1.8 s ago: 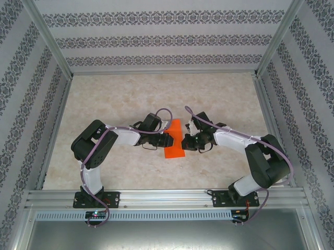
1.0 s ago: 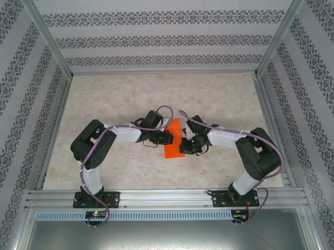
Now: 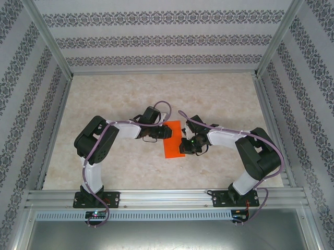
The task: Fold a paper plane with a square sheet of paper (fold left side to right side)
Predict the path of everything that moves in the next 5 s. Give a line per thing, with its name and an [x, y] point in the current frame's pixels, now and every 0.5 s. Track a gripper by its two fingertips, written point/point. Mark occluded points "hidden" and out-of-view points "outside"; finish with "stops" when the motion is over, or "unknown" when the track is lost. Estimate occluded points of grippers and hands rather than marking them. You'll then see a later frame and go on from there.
robot's left gripper: [169, 134]/[171, 135] [162, 128]/[164, 128] [158, 122]/[160, 121] [167, 124]/[169, 124] [168, 123]/[169, 123] [166, 118]/[168, 117] [160, 115]/[163, 114] [163, 135]/[166, 135] [162, 141]/[165, 140] stops
robot's right gripper: [181, 153]/[182, 153] [181, 152]/[182, 152] [181, 152]/[181, 152] [181, 152]/[181, 152] [181, 153]/[181, 153] [177, 154]/[177, 154] [181, 137]/[187, 138] [184, 132]/[193, 137] [183, 135]/[192, 140] [183, 136]/[192, 141] [180, 139]/[188, 143]

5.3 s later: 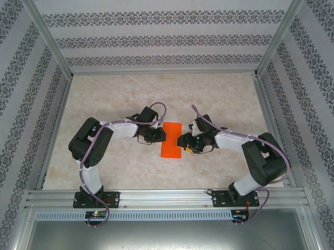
robot's left gripper: [163, 140]/[165, 140] [163, 140]/[165, 140] [163, 140]/[165, 140] [158, 135]/[164, 135] [164, 146]/[172, 151] [173, 150]/[184, 158] [171, 148]/[180, 156] [173, 151]/[176, 154] [175, 151]/[176, 152] [171, 148]/[171, 148] [167, 147]/[168, 147]
robot's right gripper: [177, 145]/[184, 149] [176, 148]/[182, 152] [175, 149]/[180, 152] [173, 143]/[178, 146] [172, 131]/[177, 135] [172, 132]/[177, 136] [172, 132]/[177, 136] [172, 133]/[177, 137] [177, 126]/[182, 130] [188, 128]/[192, 130] [179, 152]/[179, 152]

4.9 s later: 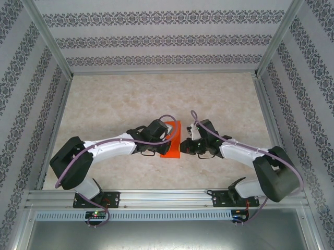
robot's left gripper: [168, 147]/[168, 147] [166, 145]/[166, 146] [163, 145]/[164, 145] [163, 143]/[163, 144] stops
robot's right gripper: [179, 149]/[179, 149] [178, 155]/[178, 155] [178, 155]/[178, 155] [178, 155]/[179, 155] [178, 155]/[179, 155] [178, 155]/[179, 155] [180, 154]/[180, 154] [175, 139]/[175, 139] [170, 138]/[170, 138] [172, 140]/[172, 140] [172, 141]/[172, 141]

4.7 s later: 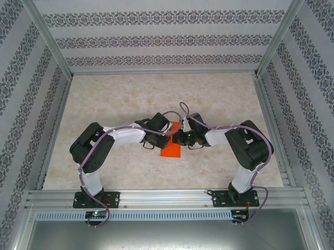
robot's left gripper: [164, 143]/[165, 143] [160, 138]/[164, 141] [166, 149]/[170, 150] [167, 153]/[170, 154] [165, 154]/[168, 155] [160, 157]/[162, 157] [163, 153]/[164, 153] stops
robot's right gripper: [172, 141]/[172, 141] [172, 141]/[172, 141] [172, 141]/[172, 141] [172, 141]/[173, 141] [173, 141]/[173, 141] [173, 141]/[173, 141] [173, 141]/[173, 141] [174, 141]/[174, 141] [169, 146]/[169, 146] stops

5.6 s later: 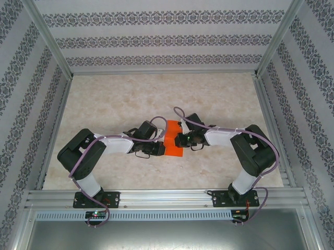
orange folded paper: [174, 139] [174, 139] [174, 139] [173, 139] [173, 139] [173, 139] [173, 138] [178, 121] [183, 95] [177, 93] [171, 101]
robot's left gripper: [164, 152]/[164, 152] [164, 152]/[164, 152] [163, 152]/[164, 152] [157, 142]/[165, 143] [164, 140]/[168, 141] [163, 138]/[164, 138] [162, 138]/[164, 138] [147, 124]/[158, 123] [149, 102]/[156, 103] [166, 103]/[168, 108] [168, 105]/[169, 106]
robot's right gripper: [176, 143]/[176, 143] [182, 140]/[182, 140] [188, 137]/[188, 137] [189, 132]/[196, 135] [186, 129]/[195, 134] [179, 135]/[188, 139] [171, 137]/[175, 140] [177, 127]/[177, 127] [189, 96]/[189, 96] [178, 102]/[178, 102] [179, 104]/[179, 104]

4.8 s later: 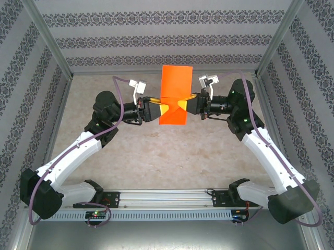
orange folded paper: [175, 95] [166, 109] [157, 124] [151, 136] [160, 140] [164, 142] stops
robot's left gripper: [168, 104]/[169, 108] [167, 107]/[167, 107] [155, 130]/[155, 130] [150, 141]/[150, 141] [163, 143]/[164, 143] [167, 144]/[177, 145] [149, 133]/[164, 131] [148, 139]/[160, 136] [151, 143]/[162, 140] [154, 143]/[164, 140] [157, 144]/[164, 141]
robot's right gripper: [178, 103]/[178, 103] [186, 106]/[187, 102] [207, 113]/[222, 113] [218, 116]/[236, 118] [217, 120]/[235, 121] [211, 124]/[227, 125] [191, 128]/[196, 129] [169, 126]/[171, 126] [171, 128]/[172, 128] stops

